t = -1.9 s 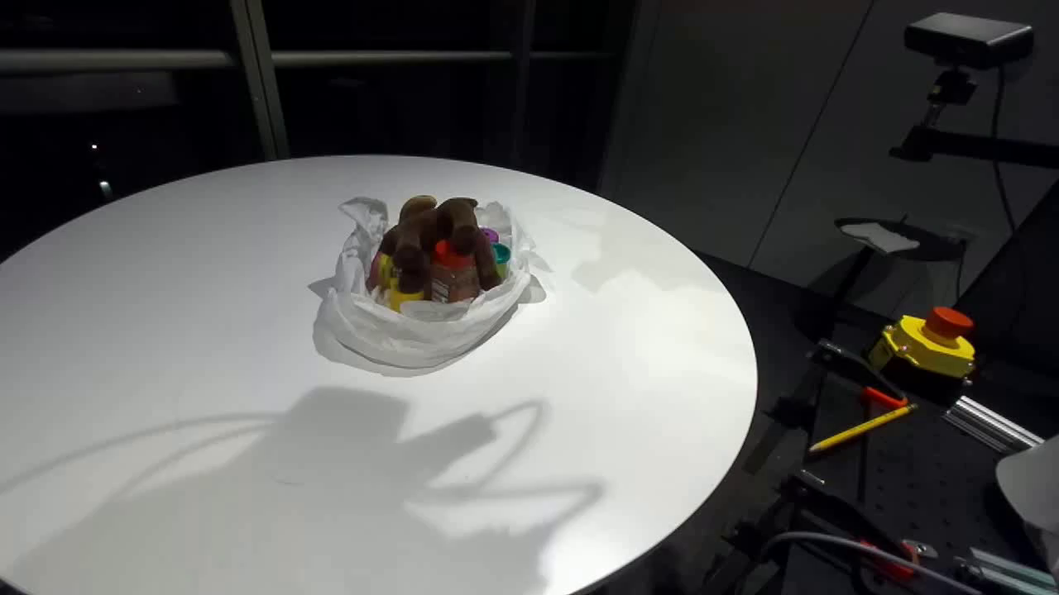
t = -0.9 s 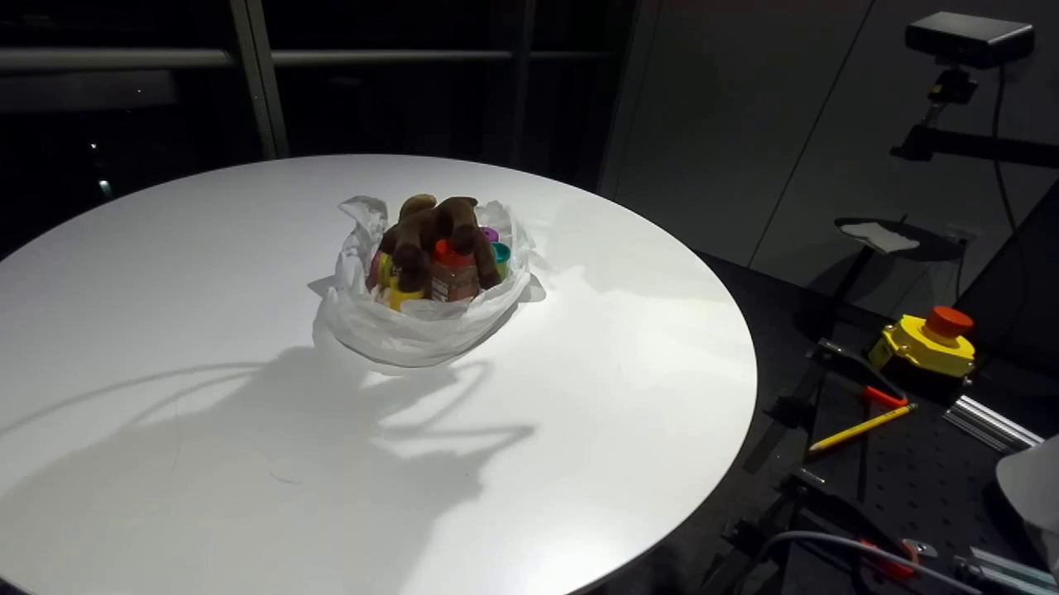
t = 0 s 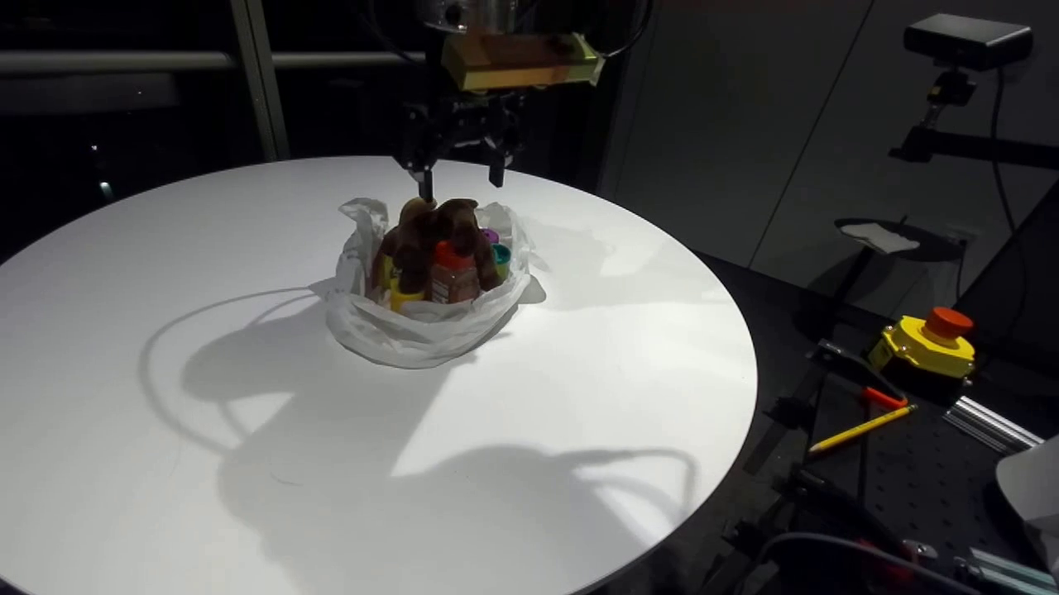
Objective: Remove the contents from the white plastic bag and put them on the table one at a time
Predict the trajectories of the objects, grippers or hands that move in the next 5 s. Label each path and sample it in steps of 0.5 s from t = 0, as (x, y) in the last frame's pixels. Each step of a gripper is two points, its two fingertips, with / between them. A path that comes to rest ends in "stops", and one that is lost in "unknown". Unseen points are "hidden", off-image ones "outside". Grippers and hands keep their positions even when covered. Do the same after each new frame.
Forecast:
brown plush moose: (437, 241) (438, 240) (440, 238) (515, 233) (589, 228) (657, 225) (635, 260) (614, 293) stops
gripper: (493, 182)/(429, 197) (472, 209)/(435, 219) (455, 210)/(449, 211) (475, 129)/(473, 129) (604, 129)/(602, 129) (687, 196)/(685, 196) (660, 235)/(658, 235) (652, 210)/(612, 202) (627, 125)/(556, 107) (559, 187)/(486, 189) (508, 226)/(441, 242)

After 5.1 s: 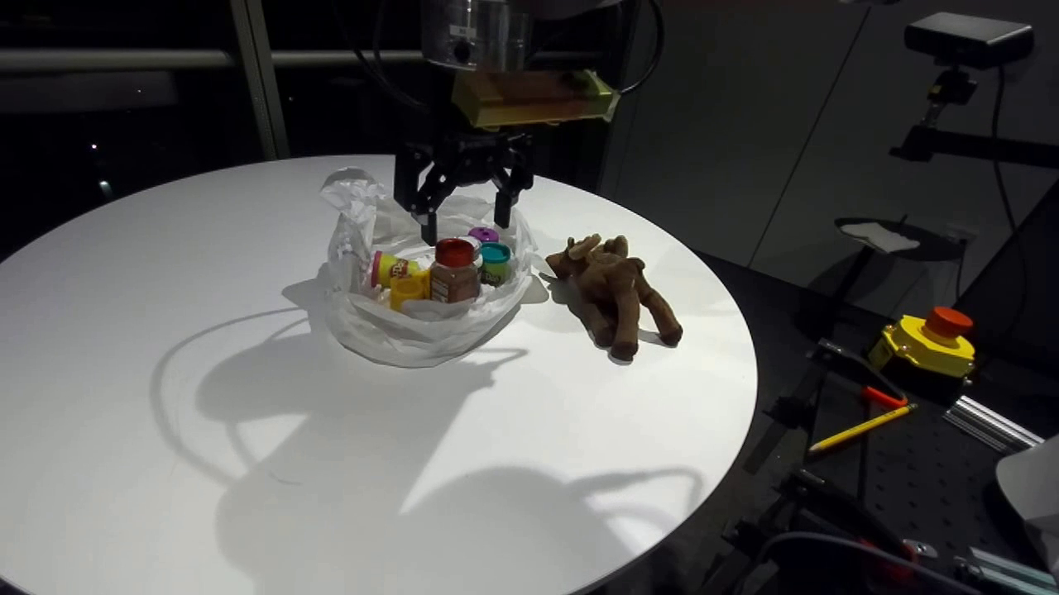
spice jar with red cap: (453, 278) (453, 278) (454, 279) (455, 279) (455, 279) (455, 276) (466, 230) (556, 201) (566, 262) (567, 301) (568, 309)
gripper: (498, 225)/(433, 242) (466, 242)/(426, 255) (448, 240)/(441, 243) (458, 238)/(429, 248) (477, 237)/(425, 263) (471, 255)/(448, 268) (478, 187)/(452, 196) (581, 161)/(558, 170) (582, 253)/(560, 266) (588, 280)/(567, 295) (558, 209)/(506, 234)

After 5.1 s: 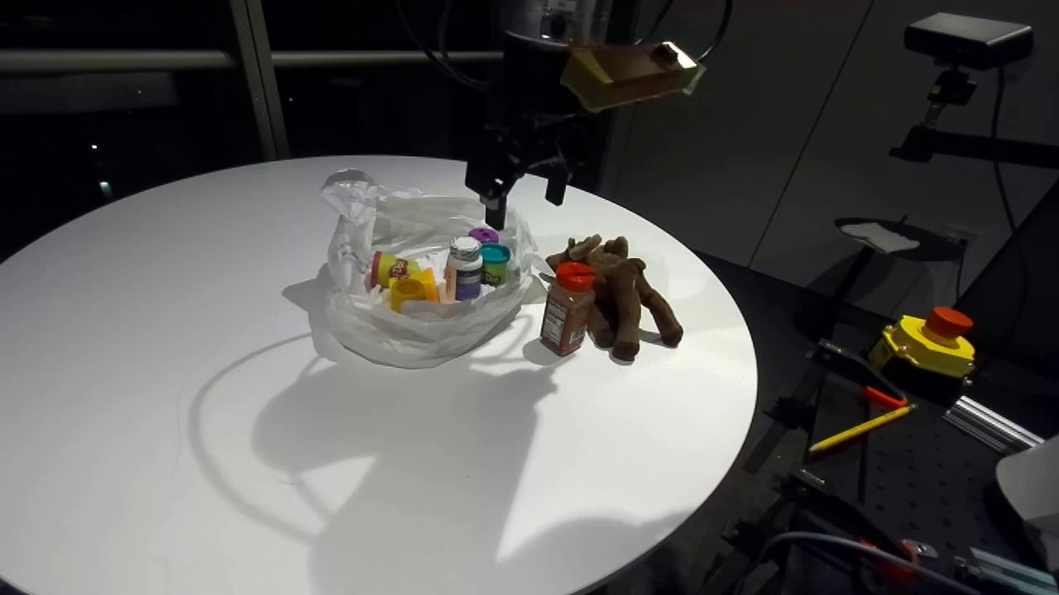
white pill bottle: (465, 269) (465, 269) (466, 269) (467, 270) (466, 266) (471, 248) (475, 230) (479, 219) (482, 283) (471, 393) (440, 418)
gripper: (550, 201)/(497, 225) (521, 226)/(468, 249) (497, 224)/(443, 240) (483, 240)/(460, 247) (503, 234)/(453, 251) (497, 246)/(455, 261) (484, 241)/(462, 248) (500, 178)/(475, 183) (505, 251)/(479, 267) (479, 377)/(455, 406) (461, 379)/(427, 417)

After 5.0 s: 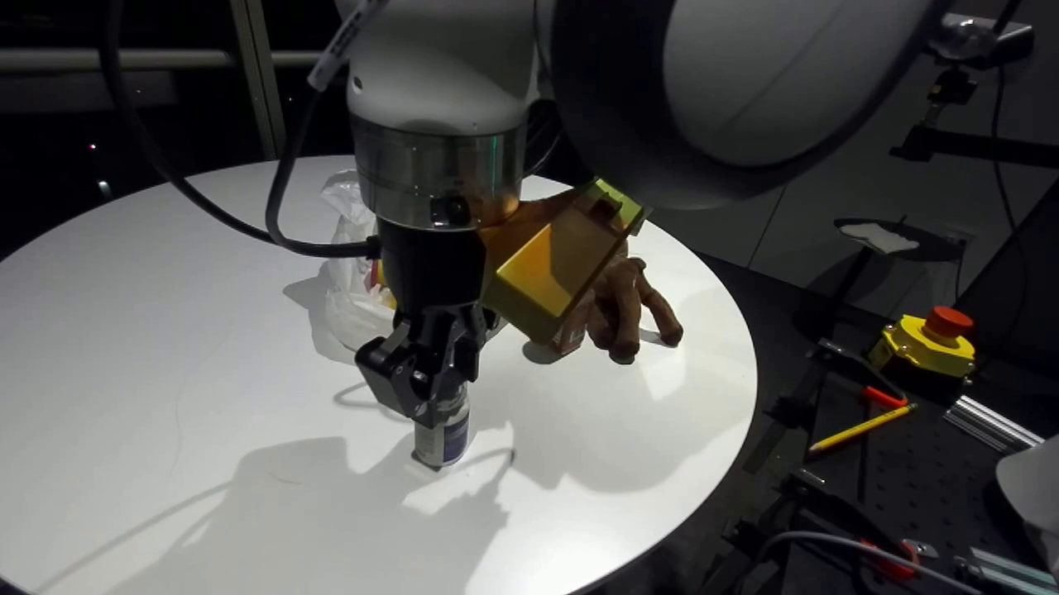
Play-Doh tub with orange lid: (405, 299) hidden (405, 299) (405, 299) (405, 299) (405, 299) (406, 299) (407, 292) (414, 254) (468, 217) (534, 311)
gripper: (461, 379)/(427, 417) (468, 292)/(422, 354) (469, 228)/(428, 270) (453, 235)/(415, 274) (447, 258)/(408, 297) (437, 271)/(394, 308) (423, 281)/(393, 305) (414, 288)/(396, 301) (417, 229)/(396, 240) (467, 177)/(444, 187) (541, 284)/(522, 301)

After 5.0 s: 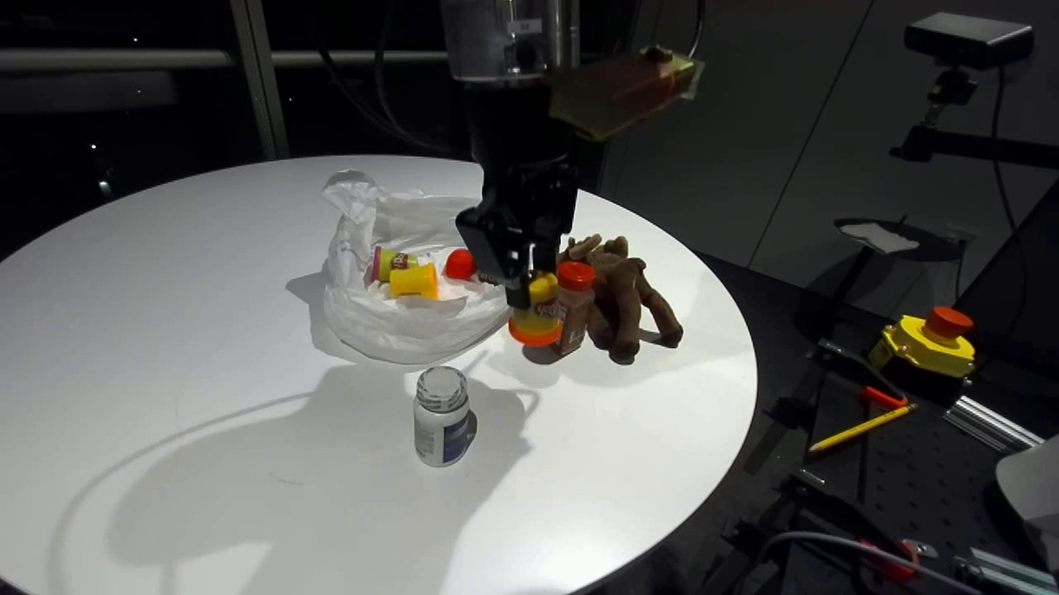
Play-Doh tub with orange lid: (534, 311) (526, 389) (523, 400) stops
Play-Doh tub with yellow lid: (415, 283) (415, 283) (415, 283) (415, 283) (415, 283) (415, 283) (417, 278) (422, 262) (427, 246) (449, 249) (507, 291)
gripper: (541, 284)/(522, 301) (535, 363)/(517, 383) (521, 332)/(484, 369) (477, 221)/(436, 264) (448, 236)/(413, 278) (432, 236)/(399, 275) (440, 253)/(411, 291) (429, 274)/(411, 299) (425, 270)/(414, 285) (458, 206)/(443, 218) (564, 194)/(549, 208)

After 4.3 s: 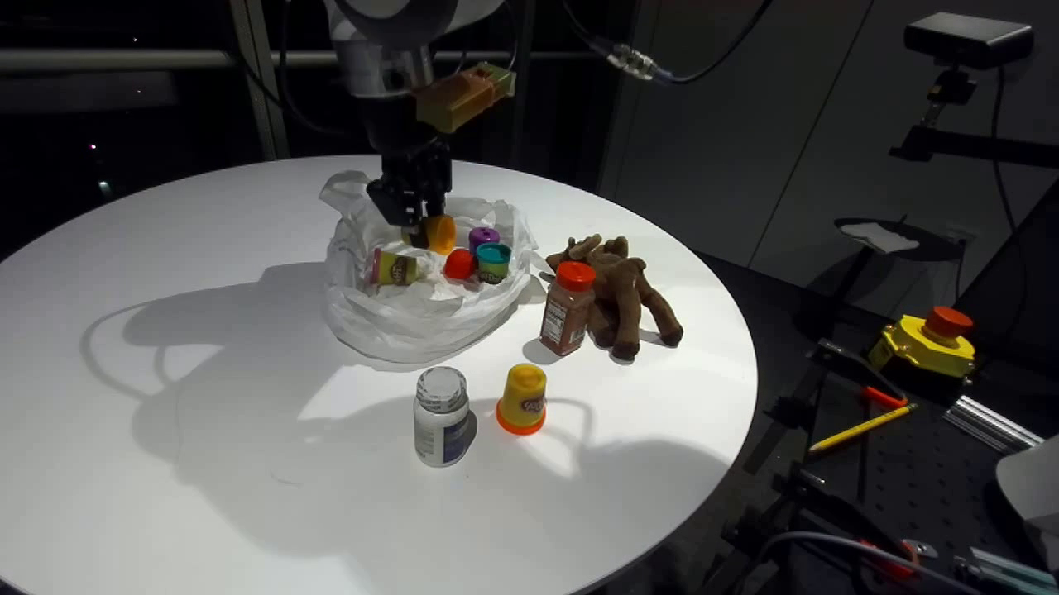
Play-Doh tub with yellow lid: (430, 235) (488, 277) (545, 319) (599, 360) (600, 377) (602, 373) (599, 380) (602, 373) (602, 372) (600, 379) (599, 381)
gripper: (439, 229)/(425, 243) (538, 184)/(522, 197) (580, 268)/(565, 285) (603, 355)/(592, 376) (603, 366)/(586, 394) (572, 308)/(529, 350) (526, 185)/(465, 207) (471, 219)/(415, 247) (420, 212)/(380, 248) (424, 212)/(401, 244) (423, 228)/(407, 258)

